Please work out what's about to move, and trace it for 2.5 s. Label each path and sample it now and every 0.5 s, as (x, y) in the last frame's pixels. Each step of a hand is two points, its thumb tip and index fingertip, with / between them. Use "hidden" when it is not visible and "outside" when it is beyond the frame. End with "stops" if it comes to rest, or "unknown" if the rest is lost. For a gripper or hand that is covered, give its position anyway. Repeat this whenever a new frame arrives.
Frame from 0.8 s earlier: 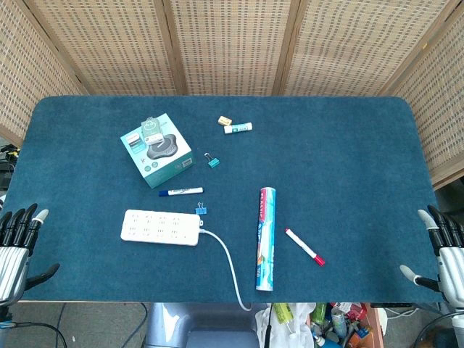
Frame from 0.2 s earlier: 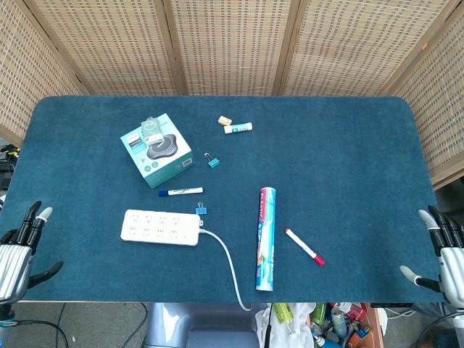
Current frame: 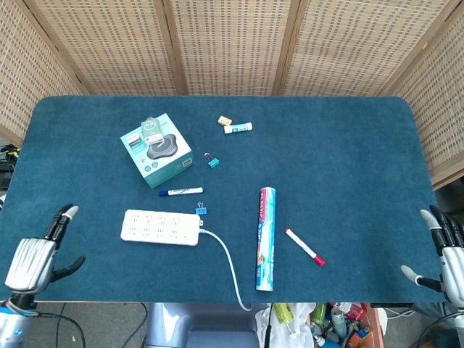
left robot hand: (85, 257)/(78, 207) (129, 247)/(137, 221) (158, 242)/(172, 227) (169, 241)/(182, 229) (170, 239)/(183, 227) (168, 236)/(182, 224)

